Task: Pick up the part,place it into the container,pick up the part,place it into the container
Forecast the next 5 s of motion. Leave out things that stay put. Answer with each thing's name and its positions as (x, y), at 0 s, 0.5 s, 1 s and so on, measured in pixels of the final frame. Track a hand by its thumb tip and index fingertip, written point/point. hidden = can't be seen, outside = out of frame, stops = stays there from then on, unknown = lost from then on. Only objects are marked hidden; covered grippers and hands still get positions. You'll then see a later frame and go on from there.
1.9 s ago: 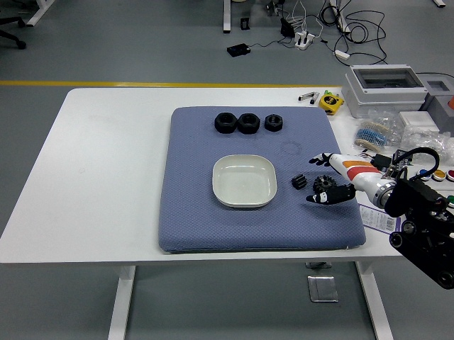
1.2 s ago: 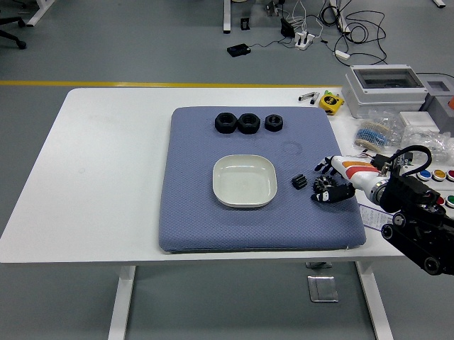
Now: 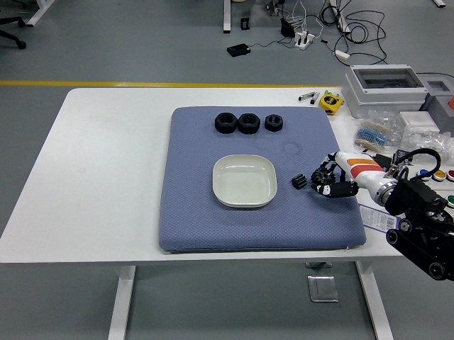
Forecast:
large dark metal gear: (323, 178) (313, 157) (260, 172) (228, 191) stops
five-fingered robot hand: (312, 186)/(320, 169) (302, 166)/(309, 147) (250, 182)/(256, 157) (219, 198)/(222, 154) (247, 166)/(258, 120) (294, 180)/(305, 152) (291, 191)/(301, 168) (290, 189)/(300, 171) (292, 187)/(300, 174) (295, 188)/(301, 176) (301, 185)/(304, 176)

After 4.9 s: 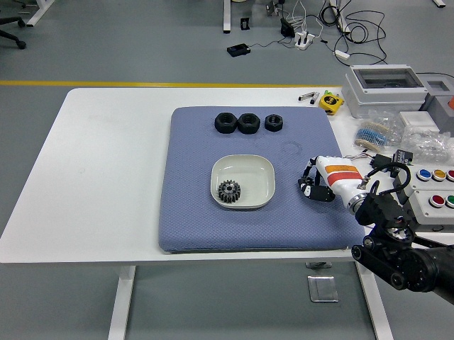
five-fingered robot hand: (301, 186)/(304, 176) (302, 184)/(303, 176) (304, 182)/(305, 176) (303, 184)/(305, 167) (296, 192)/(302, 160) (294, 197)/(303, 164) (295, 198)/(306, 173) (295, 196)/(310, 181) (295, 193)/(309, 182) (297, 192)/(312, 183) (297, 184)/(313, 177)

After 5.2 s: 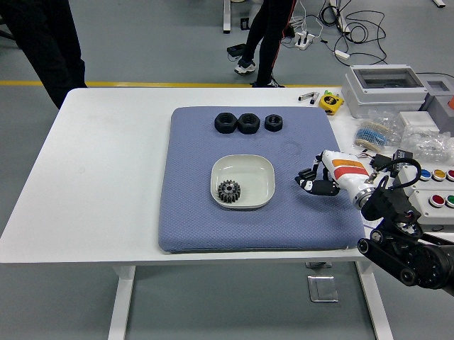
small black gear: (306, 176) (262, 169) (249, 191) (254, 194) (248, 196) stops
five-fingered robot hand: (296, 179)/(312, 174) (253, 174)/(270, 164) (237, 188)/(252, 172) (247, 169)/(262, 149) (280, 149)/(281, 136) (324, 134)/(305, 132) (352, 121)/(336, 126) (358, 122)/(344, 125) (370, 119)/(354, 124) (380, 122)/(363, 128) (383, 126)/(368, 132)

